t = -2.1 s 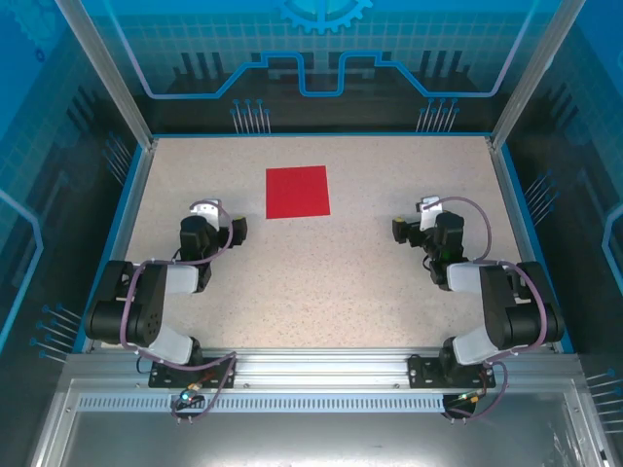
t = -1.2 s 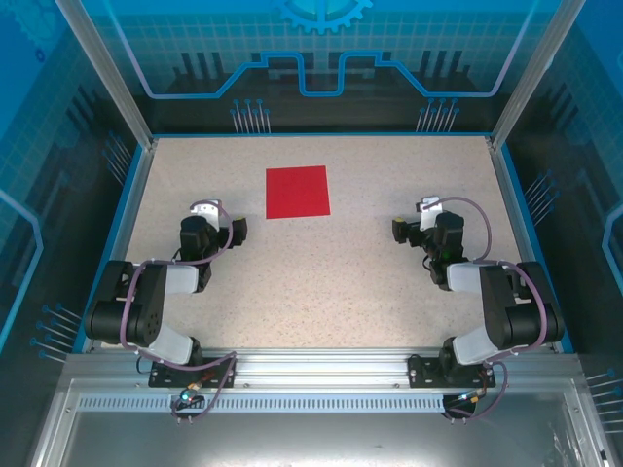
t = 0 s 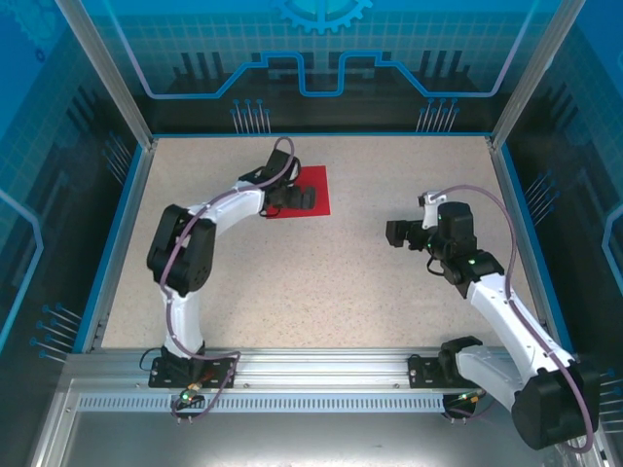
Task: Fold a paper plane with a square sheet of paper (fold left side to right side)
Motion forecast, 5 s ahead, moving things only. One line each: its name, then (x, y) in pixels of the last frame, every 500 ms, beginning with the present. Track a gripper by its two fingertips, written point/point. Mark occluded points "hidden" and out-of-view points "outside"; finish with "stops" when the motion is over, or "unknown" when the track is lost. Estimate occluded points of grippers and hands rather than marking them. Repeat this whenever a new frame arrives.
red square paper sheet: (297, 192) (297, 192) (303, 214) (309, 238) (312, 249) (312, 249) (313, 249) (315, 247) (315, 240) (320, 221) (318, 223)
robot's left gripper: (273, 192)/(304, 195) (283, 194)/(313, 199) (287, 207)/(317, 212) (299, 249)/(330, 257) (295, 249)/(329, 254) (276, 265)/(300, 259) (282, 267)/(299, 262) (283, 267)/(297, 262) (270, 249)/(287, 242) (256, 221)/(276, 215) (281, 210)/(289, 209)
robot's right gripper: (393, 219)/(426, 219) (393, 226)/(426, 226) (392, 227)/(426, 228) (389, 230)/(422, 230) (377, 235)/(410, 234) (331, 231)/(362, 226) (315, 233)/(345, 228) (310, 246)/(334, 240) (315, 253)/(321, 252) (329, 227)/(333, 226) (328, 233)/(329, 232)

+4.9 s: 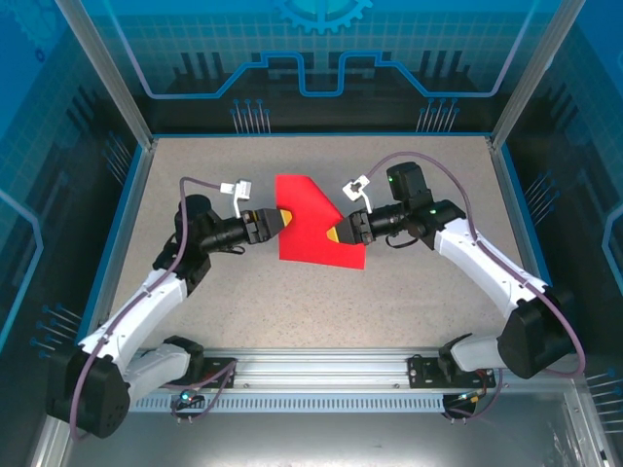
red square paper sheet: (317, 223) (322, 227) (321, 239) (320, 251) (328, 253) (331, 252) stops
robot's left gripper: (276, 210)/(288, 209) (293, 217)/(293, 217) (294, 240)/(294, 240) (292, 244)/(293, 243) (309, 237)/(320, 234) (320, 242)/(332, 238) (323, 241)/(330, 238) (321, 241)/(330, 238) (306, 243)/(321, 239) (313, 248)/(326, 245) (313, 250)/(326, 247)
robot's right gripper: (328, 233)/(330, 232) (336, 226)/(350, 223) (355, 234)/(373, 235) (345, 255)/(349, 256) (344, 257)/(348, 257) (346, 251)/(354, 252) (337, 240)/(347, 244) (338, 246)/(338, 246) (344, 245)/(344, 245) (347, 248)/(348, 249) (354, 240)/(369, 242)

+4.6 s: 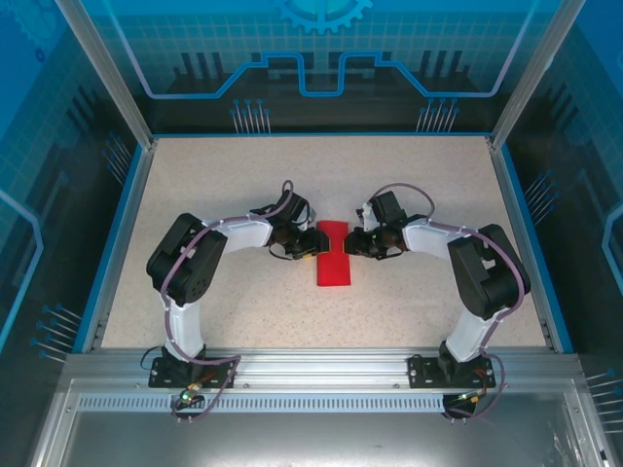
robot's right gripper: (345, 247)/(350, 249) (358, 243)/(374, 245) (361, 248)/(378, 249) (361, 248)/(378, 250) (361, 248)/(379, 249) (369, 251)/(386, 253) (366, 251)/(384, 253) (364, 250)/(381, 252) (353, 259)/(359, 260) (352, 257)/(357, 258) (342, 253)/(345, 254)

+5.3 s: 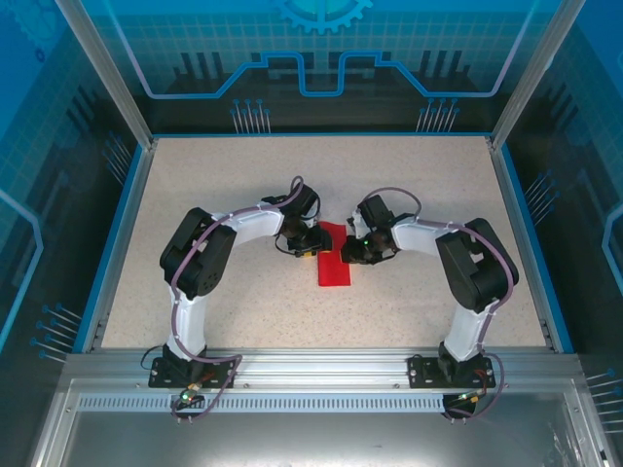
robot's left gripper: (312, 251)/(326, 248) (307, 245)/(325, 243) (329, 246)/(336, 245) (320, 256)/(326, 255) (303, 250)/(308, 249) (328, 252)/(334, 251) (328, 255)/(333, 254) (328, 255)/(334, 254) (323, 274)/(329, 274) (322, 281)/(329, 281) (329, 277)/(335, 277)
robot's right gripper: (343, 258)/(346, 258) (343, 258)/(346, 258) (343, 258)/(346, 259) (344, 258)/(347, 259) (344, 259)/(347, 259) (343, 259)/(347, 259) (343, 253)/(346, 254) (336, 242)/(339, 243) stops

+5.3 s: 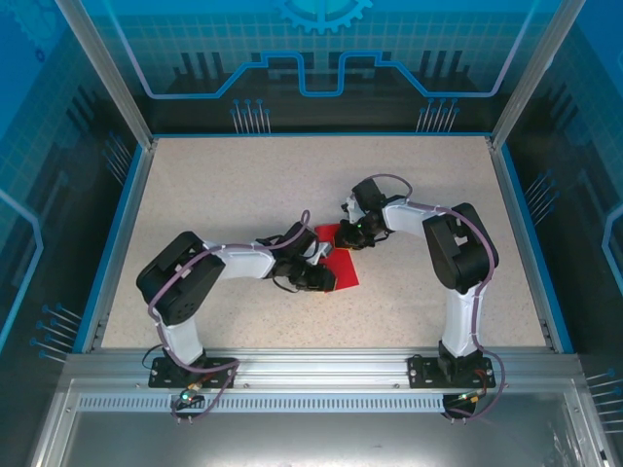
robot's left gripper: (328, 284)/(334, 284) (321, 265)/(327, 265) (327, 260)/(332, 259) (327, 260)/(331, 259) (327, 260)/(332, 259) (320, 243)/(326, 243) (313, 225)/(319, 223) (303, 211)/(311, 209) (316, 245)/(323, 244) (318, 253)/(325, 252) (318, 248)/(325, 246)
robot's right gripper: (337, 245)/(340, 246) (337, 245)/(340, 246) (336, 244)/(339, 245) (341, 234)/(346, 235) (348, 277)/(351, 277) (350, 278)/(353, 278) (350, 279)/(353, 279) (340, 284)/(344, 284) (340, 274)/(347, 275) (338, 284)/(344, 284) (339, 284)/(345, 284)

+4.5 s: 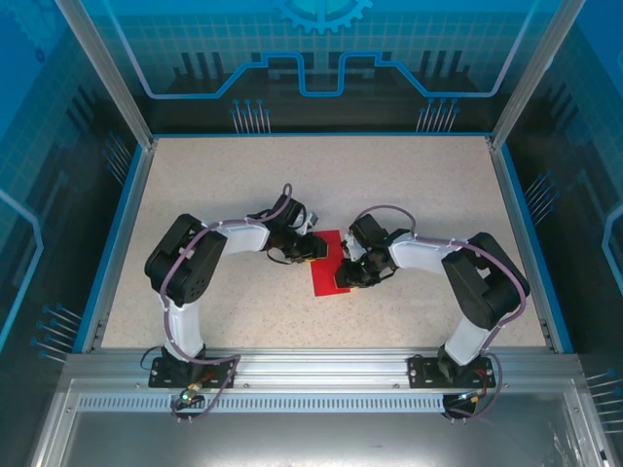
robot's left gripper: (318, 253)/(325, 252) (318, 248)/(326, 247) (311, 227)/(318, 225) (300, 226)/(308, 223) (317, 254)/(325, 253) (315, 260)/(323, 259) (315, 260)/(323, 259) (315, 260)/(323, 259) (309, 250)/(322, 248) (288, 257)/(302, 259) (295, 270)/(311, 276)
robot's right gripper: (338, 284)/(344, 284) (339, 284)/(345, 284) (339, 283)/(345, 283) (333, 279)/(347, 279) (347, 264)/(369, 267) (347, 268)/(366, 272) (342, 269)/(356, 274) (337, 276)/(349, 280) (334, 270)/(346, 277) (335, 267)/(347, 275) (329, 253)/(341, 260)

